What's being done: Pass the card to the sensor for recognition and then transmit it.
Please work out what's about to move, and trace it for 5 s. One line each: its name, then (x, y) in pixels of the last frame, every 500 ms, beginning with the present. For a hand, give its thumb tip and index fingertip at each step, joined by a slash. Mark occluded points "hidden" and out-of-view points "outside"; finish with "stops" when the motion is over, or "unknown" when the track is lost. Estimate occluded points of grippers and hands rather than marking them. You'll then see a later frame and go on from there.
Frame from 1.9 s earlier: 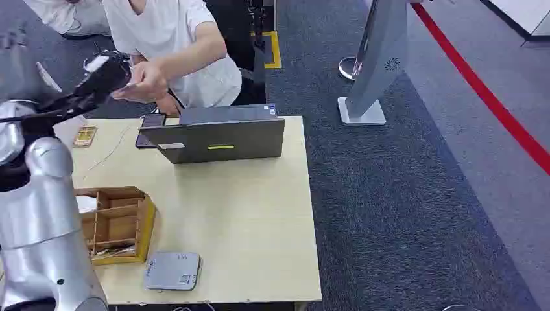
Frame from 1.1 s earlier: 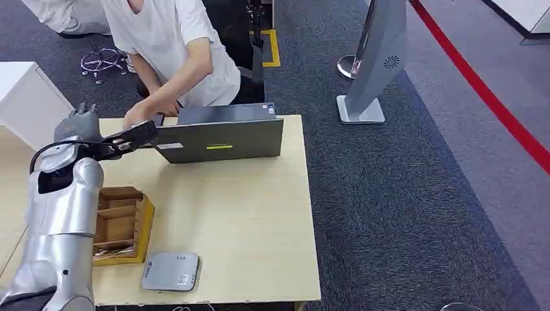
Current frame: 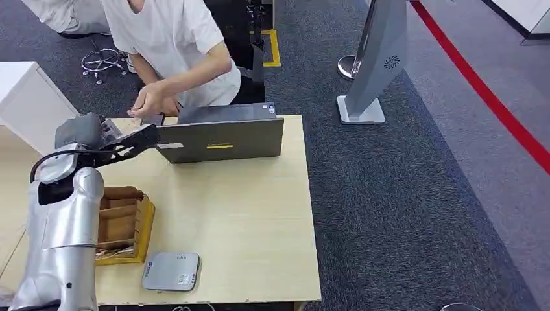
white card: (109, 130) (115, 121) (178, 166) (185, 195) (186, 213) (186, 235) (181, 255) (179, 256) (99, 140) (76, 66) (84, 69)
robot hand: (110, 134)/(102, 120) (116, 126)/(106, 111) (180, 163)/(169, 154) (190, 195)/(184, 184) (190, 215)/(186, 203) (189, 235)/(187, 224) (187, 256)/(185, 245) (183, 257)/(180, 245) (113, 145)/(105, 137) (76, 70)/(65, 58) (85, 76)/(74, 62)
human hand on the right: (133, 108)/(129, 114) (194, 88)/(195, 97) (207, 83)/(209, 104) (209, 80)/(213, 104) (197, 76)/(200, 104) (192, 73)/(192, 103) (193, 66)/(190, 84) (182, 69)/(176, 80) (137, 96)/(141, 124) (84, 73)/(88, 91) (91, 71)/(91, 88)
human hand on the left: (179, 107)/(174, 115) (182, 107)/(176, 114) (203, 86)/(203, 106) (205, 78)/(212, 103) (194, 76)/(198, 103) (189, 80)/(192, 104) (192, 82)/(198, 99) (142, 111)/(138, 125) (135, 108)/(133, 129) (121, 107)/(118, 117) (126, 106)/(124, 119)

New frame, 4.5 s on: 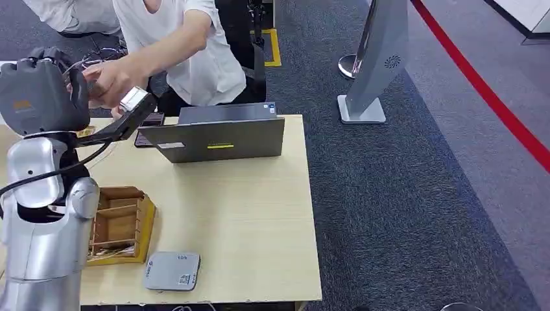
white card: (76, 66) (84, 69) (92, 71) (101, 74) (105, 99) (109, 123) (111, 133) stops
robot hand: (76, 70)/(65, 58) (85, 76)/(74, 62) (95, 81)/(82, 65) (105, 87)/(90, 68) (122, 153)/(103, 117) (139, 220)/(117, 167) (135, 258)/(111, 199) (111, 273)/(81, 216) (98, 277)/(65, 223) (100, 271)/(66, 219) (106, 270)/(74, 220)
human hand on the right: (84, 73)/(88, 91) (91, 71)/(91, 88) (98, 68)/(94, 86) (105, 66)/(97, 83) (108, 79)/(101, 97) (111, 91)/(105, 110) (140, 69)/(133, 80) (166, 41)/(162, 48) (172, 29)/(166, 37) stops
human hand on the left: (121, 107)/(118, 117) (126, 106)/(124, 119) (130, 105)/(130, 120) (135, 104)/(136, 122) (134, 103)/(135, 124) (133, 103)/(134, 126) (150, 71)/(158, 86) (169, 38)/(181, 45) (172, 23)/(184, 31) (170, 16)/(183, 25) (176, 22)/(187, 29)

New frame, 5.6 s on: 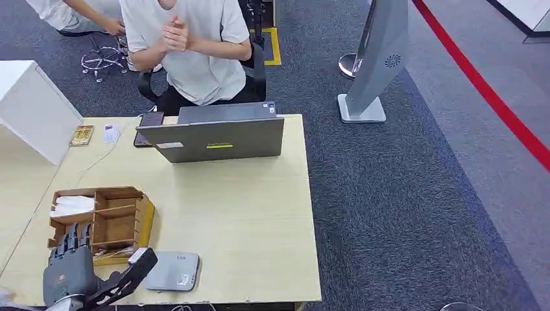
gold card: hidden hidden hidden hidden (99, 184) (92, 100) (85, 72) (76, 83) (71, 95) (73, 114) (68, 125)
wooden organizer box: (101, 227) (100, 229) (92, 237) (92, 235) stops
robot hand: (116, 273)/(88, 225) (112, 263)/(99, 240) (111, 256)/(105, 246) (108, 245)/(102, 234) (99, 185)/(93, 174) (90, 101)/(84, 89) (82, 74)/(75, 62) (72, 88)/(63, 74) (67, 101)/(60, 85) (68, 119)/(64, 106) (56, 131)/(52, 119)
human hand on the right: (176, 21)/(163, 27) (191, 57)/(184, 68) (197, 85)/(195, 95) (195, 64)/(189, 72) (199, 72)/(194, 79) (199, 84)/(200, 92) (201, 94)/(206, 101) stops
human hand on the left: (174, 18)/(184, 26) (191, 60)/(203, 70) (196, 88)/(206, 96) (197, 61)/(211, 70) (191, 59)/(200, 70) (147, 60)/(149, 75) (98, 68)/(93, 81) (82, 81)/(84, 93) (77, 92)/(79, 102) (76, 109)/(78, 119) (67, 119)/(71, 128)
background person's hand: (123, 25)/(124, 33) (113, 41)/(113, 49) (104, 49)/(101, 58) (105, 47)/(103, 56) (106, 48)/(103, 57) (105, 46)/(102, 56) (104, 45)/(101, 53) (107, 47)/(103, 55) (107, 46)/(105, 54) (104, 43)/(102, 52) (102, 42)/(101, 51)

